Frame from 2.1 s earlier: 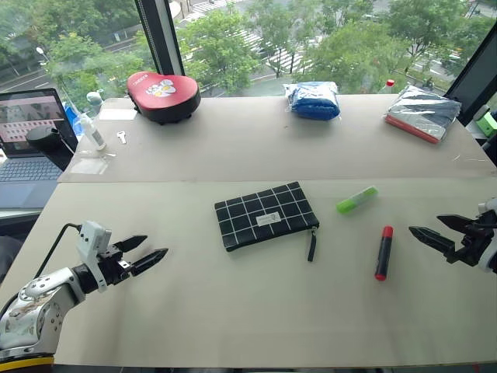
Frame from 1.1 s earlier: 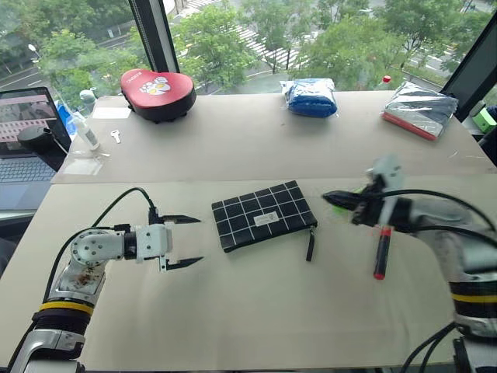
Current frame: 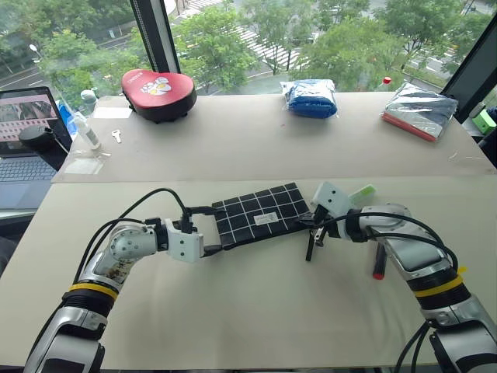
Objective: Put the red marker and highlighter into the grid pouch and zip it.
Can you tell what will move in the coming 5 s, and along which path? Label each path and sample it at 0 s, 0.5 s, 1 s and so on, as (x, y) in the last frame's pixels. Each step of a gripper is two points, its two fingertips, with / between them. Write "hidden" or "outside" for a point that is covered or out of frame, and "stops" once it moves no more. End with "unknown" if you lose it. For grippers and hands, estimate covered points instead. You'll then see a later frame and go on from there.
black grid pouch: (264, 217) (264, 217) (263, 213) (262, 208) (261, 192) (263, 186) (262, 186) (266, 186) (269, 185) stops
red and black marker: (382, 252) (382, 252) (382, 252) (382, 252) (379, 249) (376, 245) (375, 245) (374, 245) (374, 245) hidden (378, 246)
left gripper: (225, 210)/(226, 246) (236, 212)/(236, 244) (242, 216)/(243, 237) (245, 220)/(247, 229) (249, 204)/(252, 207) (248, 198)/(251, 201) (248, 198)/(251, 201) (251, 197)/(253, 200) (253, 196)/(256, 199) stops
right gripper: (296, 221)/(299, 218) (296, 221)/(299, 218) (295, 210)/(304, 203) (295, 197)/(309, 185) (305, 192)/(319, 181) (297, 198)/(310, 187) (289, 190)/(299, 183) (293, 187)/(297, 184) (256, 204)/(259, 200) (246, 214)/(251, 205) (294, 213)/(303, 196)

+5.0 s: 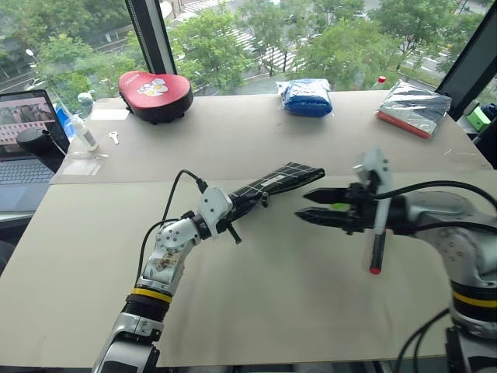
red and black marker: (378, 246) (378, 246) (382, 248) (387, 249) (386, 235) (370, 178) (330, 185) (329, 183) hidden hidden hidden
right gripper: (294, 213)/(303, 196) (366, 232)/(386, 225) (367, 241)/(388, 236) (371, 249)/(389, 247) (378, 234)/(387, 233) (364, 182)/(371, 176) (323, 188)/(325, 182) (317, 186)/(319, 178) (307, 188)/(311, 171) (296, 190)/(303, 165) (326, 199)/(331, 178)

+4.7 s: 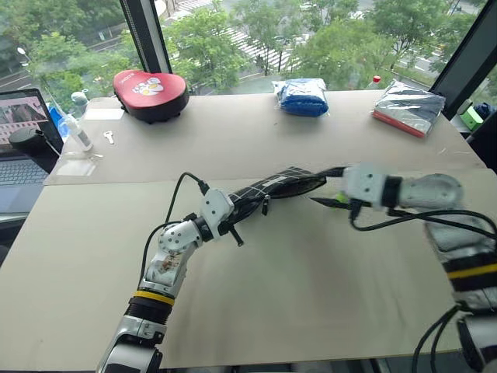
black grid pouch: (275, 189) (275, 189) (267, 189) (256, 189) (254, 190) (259, 188) (268, 188) stops
green highlighter: (346, 194) (342, 193) (339, 192) (336, 192) (341, 197) (333, 201) (316, 211) (310, 217) (310, 218) (310, 213) (318, 212)
left gripper: (261, 197)/(263, 200) (262, 197)/(264, 200) (253, 198)/(255, 201) (242, 199)/(245, 202) (240, 200)/(242, 203) (245, 196)/(247, 200) (253, 196)/(255, 199) stops
right gripper: (309, 197)/(315, 175) (337, 201)/(342, 180) (336, 201)/(342, 185) (327, 201)/(335, 189) (325, 207)/(330, 194) (313, 207)/(315, 194) (293, 217)/(293, 204) (297, 225)/(299, 209) (319, 228)/(323, 207) (320, 223)/(324, 208) (329, 224)/(334, 212)

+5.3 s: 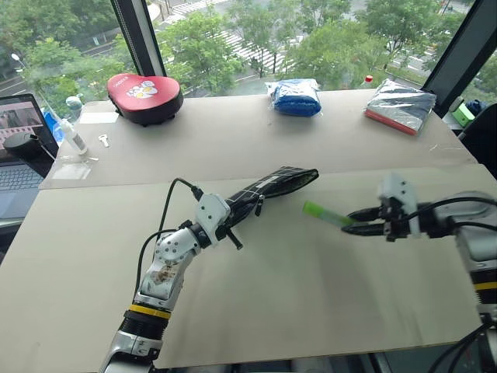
green highlighter: (329, 216) (333, 204) (328, 204) (328, 198) (317, 196) (306, 195) (296, 194) hidden hidden hidden hidden
right gripper: (341, 229)/(346, 215) (342, 214)/(348, 200) (339, 214)/(343, 199) (338, 209)/(343, 194) (319, 207)/(323, 193) (299, 205)/(302, 191) (278, 203)/(281, 189) (286, 202)/(288, 180) (294, 207)/(297, 180) (262, 226)/(273, 209) (254, 214)/(263, 201)

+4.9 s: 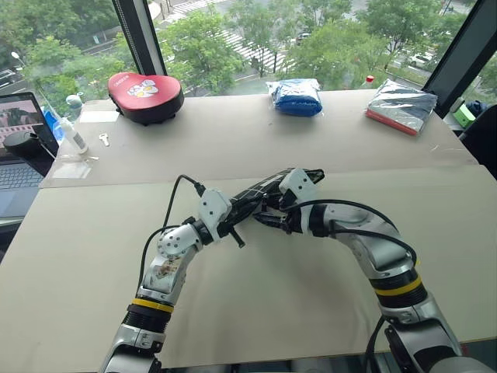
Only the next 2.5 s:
black grid pouch: (273, 190) (274, 190) (283, 195) (287, 204) (292, 217) (297, 229)
left gripper: (258, 197)/(260, 200) (259, 197)/(261, 200) (263, 202)/(266, 205) (267, 206)/(270, 216) (272, 212)/(277, 231) (276, 217)/(283, 245)
right gripper: (252, 215)/(263, 200) (259, 208)/(263, 204) (337, 197)/(341, 193) (349, 203)/(356, 196) (363, 213)/(373, 203) (377, 223)/(391, 209)

